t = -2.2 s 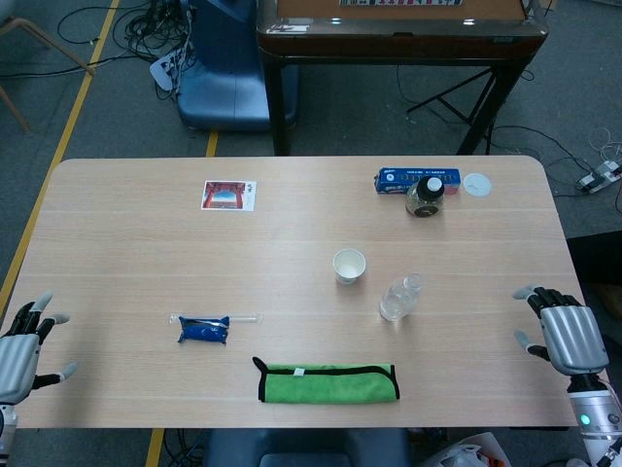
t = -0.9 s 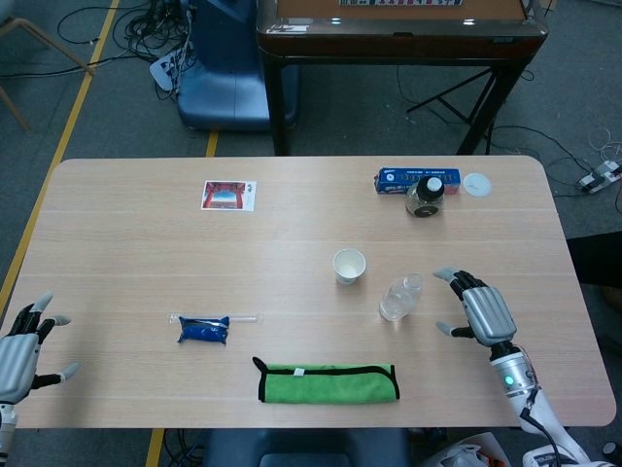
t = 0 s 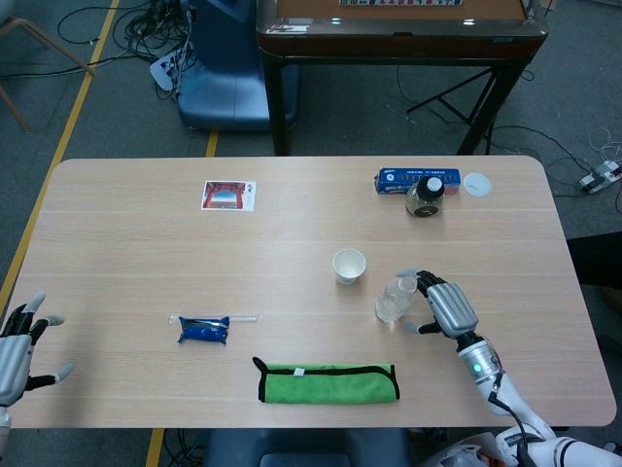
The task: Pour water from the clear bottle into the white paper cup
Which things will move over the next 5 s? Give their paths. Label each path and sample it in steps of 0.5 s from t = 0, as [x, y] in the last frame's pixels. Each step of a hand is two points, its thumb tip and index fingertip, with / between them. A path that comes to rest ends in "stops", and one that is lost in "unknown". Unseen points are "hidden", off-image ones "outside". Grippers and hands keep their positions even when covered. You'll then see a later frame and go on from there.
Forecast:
clear plastic bottle: [396, 300] [392, 300] [391, 302] [388, 303] [389, 303] [392, 300] [401, 292] [410, 276] [411, 265] [413, 258] [416, 254]
right robot hand: [406, 325]/[397, 275] [400, 326]/[390, 276] [393, 325]/[386, 277] [387, 324]/[382, 280] [384, 322]/[385, 281] [384, 318]/[390, 279] [394, 308]/[396, 271] [405, 294]/[405, 256] [409, 283]/[406, 244] [415, 276]/[409, 237] [424, 272]/[417, 234]

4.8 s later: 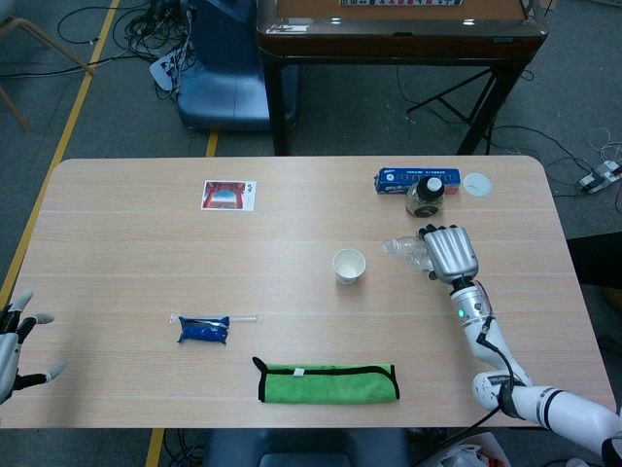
clear plastic bottle: [418, 254] [414, 253] [402, 255] [402, 256] [406, 256] [411, 255] [418, 254] [418, 254] [416, 254] [412, 254] [402, 258]
right robot hand: [423, 272]/[417, 234] [425, 272]/[416, 234] [414, 271]/[404, 235] [408, 270]/[398, 235] [406, 270]/[396, 235] [408, 270]/[398, 237] [412, 270]/[402, 237] [411, 270]/[401, 237] [409, 270]/[399, 237] [410, 270]/[400, 237] [410, 275]/[402, 238]

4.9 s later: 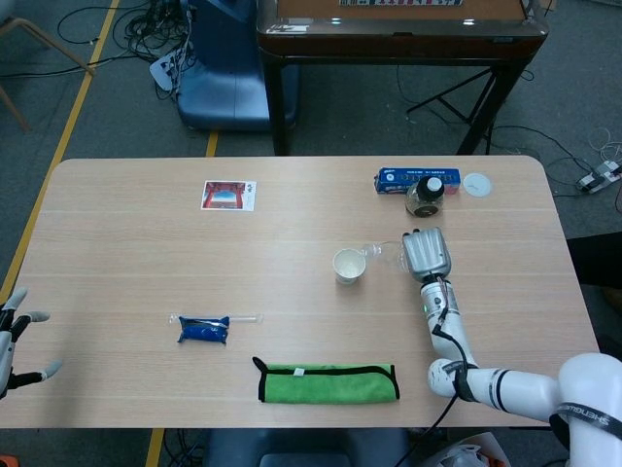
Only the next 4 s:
clear plastic bottle: [402, 257] [400, 263] [403, 270] [408, 274] [412, 276] stops
left robot hand: [61, 362]/[50, 315] [65, 364]/[54, 319] [67, 365]/[58, 321] [70, 367]/[60, 323] [71, 368]/[61, 323] [71, 368]/[61, 323] [71, 369]/[61, 323] [73, 370]/[64, 324] [75, 371]/[67, 325]
right robot hand: [411, 273]/[403, 237] [403, 282]/[398, 242] [400, 288]/[401, 248] [401, 291]/[408, 253] [404, 293]/[413, 255] [408, 297]/[418, 254] [421, 299]/[426, 254] [457, 306]/[452, 261] [493, 314]/[485, 270]

